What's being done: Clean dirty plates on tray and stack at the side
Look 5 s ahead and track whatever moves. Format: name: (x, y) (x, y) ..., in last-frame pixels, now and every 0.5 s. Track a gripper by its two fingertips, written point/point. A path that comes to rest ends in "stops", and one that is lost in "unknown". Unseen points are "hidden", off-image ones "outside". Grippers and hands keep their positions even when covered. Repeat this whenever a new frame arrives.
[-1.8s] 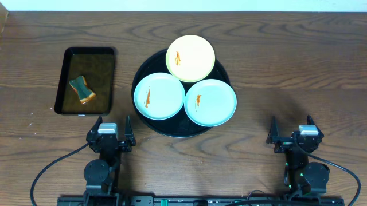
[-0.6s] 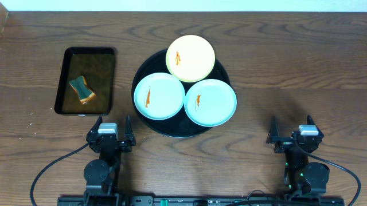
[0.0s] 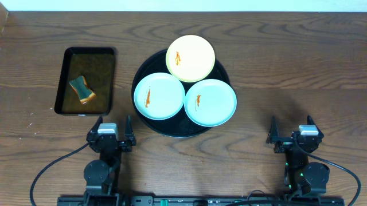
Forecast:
orange and green sponge: (82, 90) (82, 90) (82, 90) (82, 90) (82, 90) (82, 90) (82, 90) (82, 90) (81, 85) (78, 67) (73, 52)
robot's left gripper: (104, 116)/(128, 116) (127, 110)/(150, 124) (100, 98)/(127, 97) (104, 85)/(129, 83) (68, 82)/(88, 70) (71, 82)/(88, 70) (76, 89)/(90, 79) (79, 95)/(92, 87) (85, 91)/(86, 90) (68, 57)/(69, 57) (87, 66)/(88, 66)

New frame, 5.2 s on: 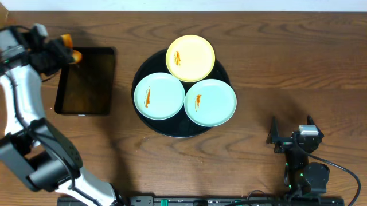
orange and green sponge: (71, 49) (87, 72) (71, 62) (83, 76) (78, 76) (76, 72) (76, 66) (77, 58) (78, 50) (81, 51) (87, 67)
robot's left gripper: (71, 51)/(72, 51) (89, 73)/(90, 72) (79, 71)/(80, 70) (84, 66)/(84, 65) (82, 77)/(82, 76) (83, 62)/(83, 61) (76, 37)/(75, 36) (83, 64)/(82, 63) (81, 47)/(81, 46) (85, 62)/(85, 61) (87, 65)/(87, 64)

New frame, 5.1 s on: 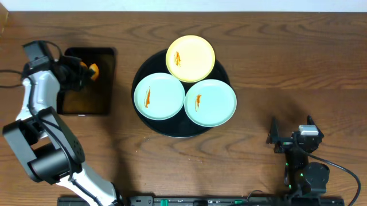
orange and green sponge: (88, 70) (80, 25) (86, 63) (92, 65) (70, 44) (59, 33) (53, 33) (57, 46) (70, 63) (75, 70) (79, 74)
robot's left gripper: (88, 69)/(88, 68) (83, 23)/(84, 23) (82, 50)/(82, 49) (90, 65)/(91, 64) (58, 35)/(59, 35) (72, 55)/(73, 55) (83, 77)/(83, 76) (67, 66)/(68, 66) (52, 44)/(53, 43) (77, 77)/(78, 76) (77, 76)/(78, 76)
robot's right gripper: (273, 117)/(306, 116) (273, 117)/(306, 116) (273, 117)/(306, 116) (273, 117)/(306, 116) (273, 117)/(306, 116) (273, 117)/(306, 116) (273, 117)/(306, 116) (275, 111)/(310, 110) (272, 116)/(308, 105) (242, 60)/(267, 35) (178, 62)/(189, 57)

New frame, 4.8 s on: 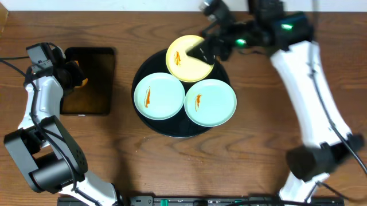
orange and green sponge: (79, 74) (79, 74) (79, 74) (78, 73) (73, 64) (75, 60) (103, 65) (143, 80) (155, 94) (156, 96) (156, 97)
robot's left gripper: (77, 76)/(78, 76) (77, 76)/(78, 76) (77, 76)/(78, 76) (77, 76)/(78, 76) (77, 75)/(77, 74) (71, 62)/(72, 62) (85, 54)/(85, 54) (150, 83)/(151, 82) (154, 98)/(157, 96) (151, 94)/(159, 91) (150, 96)/(158, 93)
robot's right gripper: (185, 50)/(196, 37) (175, 84)/(185, 81) (178, 90)/(186, 87) (181, 90)/(183, 89) stops

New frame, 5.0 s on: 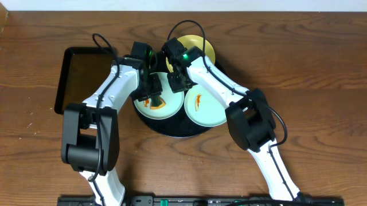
orange and green sponge: (156, 97) (156, 98) (156, 98) (157, 98) (160, 96) (159, 92) (154, 86) (154, 92) (155, 98) (152, 103) (132, 96)
robot's left gripper: (150, 96)/(158, 93) (150, 95)/(158, 93) (152, 94)/(157, 93) (154, 97)/(155, 97) (162, 93)/(163, 93) (137, 96)/(138, 96) (150, 85)/(151, 85) (145, 89)/(146, 89) (134, 87)/(135, 86) (153, 103)/(154, 103) (127, 93)/(128, 93)

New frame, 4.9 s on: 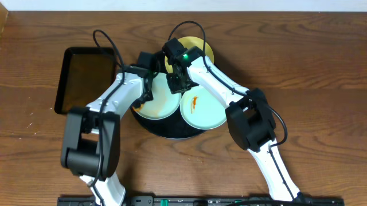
orange and green sponge: (139, 100) (102, 77) (83, 79) (74, 83) (76, 83) (76, 84) (76, 84) (76, 84) (76, 84) (76, 84) (80, 81)
pale green plate: (156, 96) (163, 89) (164, 75) (163, 64) (159, 74) (211, 67) (252, 52) (258, 48) stops
yellow plate: (189, 60) (191, 60) (191, 60) (192, 60) (192, 60) (192, 60) (192, 61) (192, 61) (192, 61) (189, 61) (170, 73)
robot's left gripper: (131, 100)/(132, 100) (98, 68)/(99, 67) (76, 78)/(77, 77) (71, 82)/(71, 82) (71, 83)/(72, 83) stops
robot's right gripper: (180, 90)/(180, 90) (183, 83)/(183, 83) (181, 58)/(181, 58) (161, 51)/(161, 51) (169, 61)/(169, 61) (241, 51)/(241, 51) (279, 61)/(280, 61) (225, 66)/(238, 67) (199, 65)/(215, 69) (207, 70)/(214, 72) (190, 76)/(190, 76)

